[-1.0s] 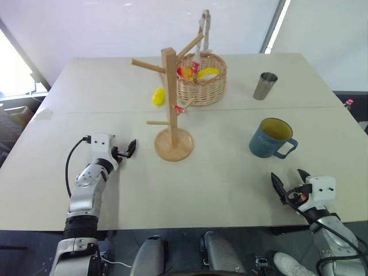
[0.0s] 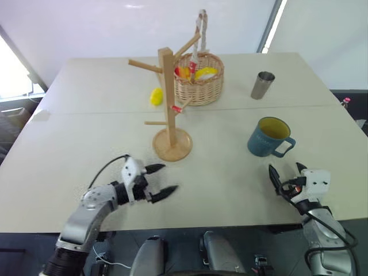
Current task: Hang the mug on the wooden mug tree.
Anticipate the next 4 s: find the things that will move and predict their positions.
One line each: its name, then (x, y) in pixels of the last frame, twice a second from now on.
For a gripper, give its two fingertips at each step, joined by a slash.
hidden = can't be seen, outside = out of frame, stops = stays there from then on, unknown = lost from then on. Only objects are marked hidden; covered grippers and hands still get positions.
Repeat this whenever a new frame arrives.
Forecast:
blue mug with yellow interior: (271, 137) (270, 136) (269, 135) (265, 139) (241, 142) (201, 138) (178, 132) (177, 131) (177, 130)
left gripper: (166, 166)/(178, 186) (180, 166)/(192, 189) (187, 165)/(200, 190) (186, 164)/(200, 189) (177, 158)/(191, 181) (155, 145)/(171, 166) (143, 137)/(160, 157) (140, 137)/(158, 156) (138, 137)/(156, 154)
right gripper: (269, 164)/(296, 162) (272, 153)/(301, 153) (276, 145)/(306, 147) (276, 147)/(288, 147) (256, 139)/(260, 137) (217, 121)/(219, 118) (197, 109)/(202, 102) (203, 111)/(214, 95) (209, 113)/(225, 89)

